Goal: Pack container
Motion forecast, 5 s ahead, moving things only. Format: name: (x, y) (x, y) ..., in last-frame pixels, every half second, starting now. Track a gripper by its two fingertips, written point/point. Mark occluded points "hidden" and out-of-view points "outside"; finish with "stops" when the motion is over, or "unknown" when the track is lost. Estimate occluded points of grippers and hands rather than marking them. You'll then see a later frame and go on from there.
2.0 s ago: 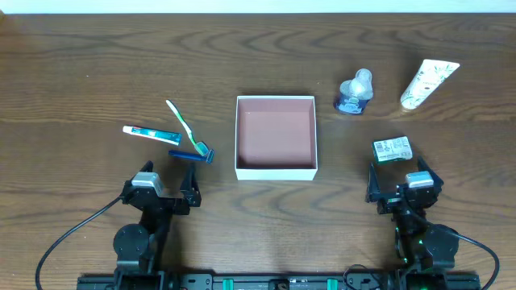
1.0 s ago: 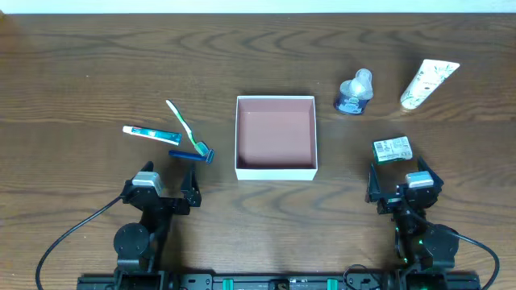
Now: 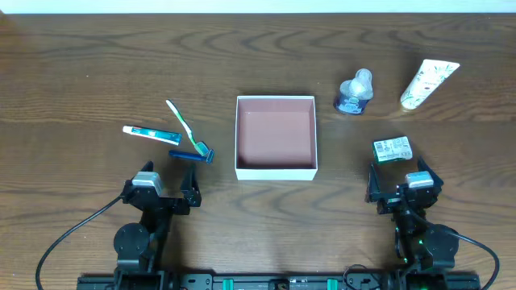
white lotion tube: (427, 83) (427, 83) (427, 83) (427, 83) (427, 83) (427, 83) (425, 82) (422, 81) (419, 79) (430, 69) (444, 57)
robot's right gripper: (373, 165)/(418, 159) (358, 169)/(401, 154) (344, 180)/(383, 155) (358, 125)/(400, 101) (388, 63)/(435, 50) (447, 58)/(489, 68) (441, 52)/(480, 61) (433, 62)/(469, 62) (427, 62)/(456, 59) (433, 62)/(437, 61) (439, 58)/(439, 58)

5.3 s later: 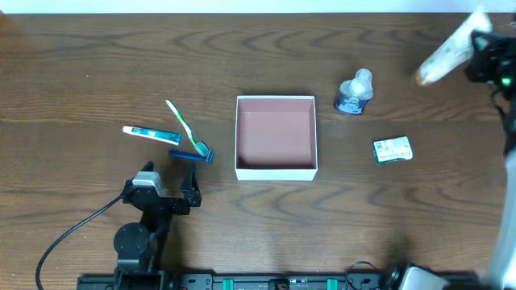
white lotion tube: (453, 50) (366, 56) (281, 70) (254, 87) (240, 92) (242, 93) (241, 91) (236, 86) (233, 84) (239, 89) (242, 87)
white box with pink interior: (276, 138) (276, 138) (276, 138) (276, 138) (274, 136) (273, 135) (271, 133) (268, 130) (265, 127) stops
robot's right gripper: (479, 31)/(480, 31) (410, 30)/(410, 30) (286, 48)/(286, 48) (247, 74)/(247, 74) (233, 75)/(233, 75) (234, 74)/(234, 74) (238, 81)/(238, 81) (232, 68)/(232, 68) (228, 72)/(228, 72) (238, 77)/(238, 77) (237, 73)/(248, 65)

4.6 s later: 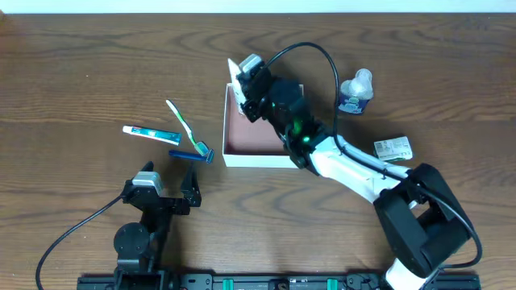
robot's right gripper: (238, 77)/(244, 73) (240, 72)/(246, 67) (249, 68)/(249, 68) (251, 69)/(251, 69) (253, 70)/(253, 70) (249, 71)/(249, 71) (246, 72)/(246, 72) (236, 71)/(249, 69) (231, 72)/(244, 69) (262, 84)/(274, 82) (262, 94)/(271, 92)

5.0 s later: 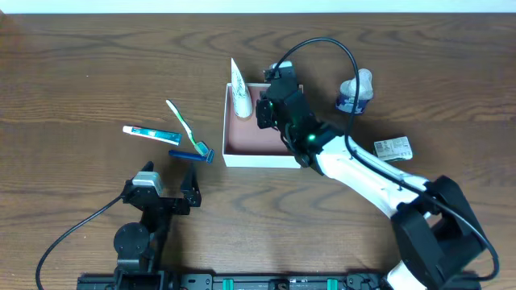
pump bottle with blue label: (355, 93) (355, 93) (355, 93) (355, 93) (355, 93) (355, 93) (355, 93) (353, 94) (351, 92) (349, 83) (315, 86)
robot's right gripper: (262, 94)/(271, 92) (259, 90)/(266, 90) (248, 91)/(254, 90) (246, 93)/(251, 93) (261, 91)/(278, 89) (334, 56)/(366, 55) (349, 72)/(378, 69) (352, 79)/(368, 77) (355, 79)/(365, 78) (365, 64)/(377, 62) (314, 72)/(326, 67)

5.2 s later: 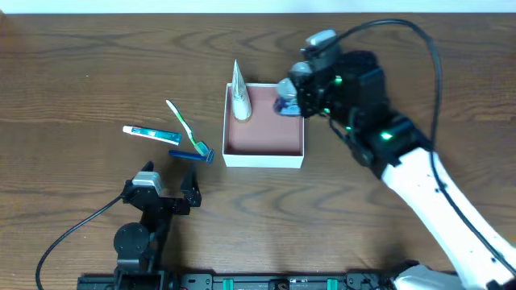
pump bottle with blue label: (293, 90) (270, 91) (267, 92) stops
robot's right gripper: (293, 72)/(304, 68) (269, 74)/(279, 70) (264, 77)/(274, 72) (263, 80)/(272, 76) (260, 79)/(273, 73) (249, 78)/(278, 67) (311, 49)/(356, 44) (431, 64)/(477, 83) (415, 110)/(451, 137) (398, 131)/(419, 160) (390, 133)/(407, 162)

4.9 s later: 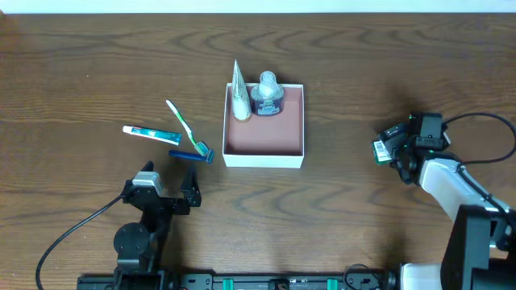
green and white soap packet: (393, 150) (393, 151) (392, 151) (391, 154) (389, 153) (385, 147) (351, 127) (287, 107) (283, 119) (279, 130) (279, 130)
robot's right gripper: (390, 136)/(408, 166) (395, 131)/(407, 151) (383, 134)/(405, 153) (375, 144)/(401, 160) (379, 154)/(396, 164) (378, 144)/(393, 153) (342, 127)/(355, 132) (284, 98)/(300, 95) (282, 98)/(300, 96) (296, 114)/(316, 114) (381, 109)/(414, 127)

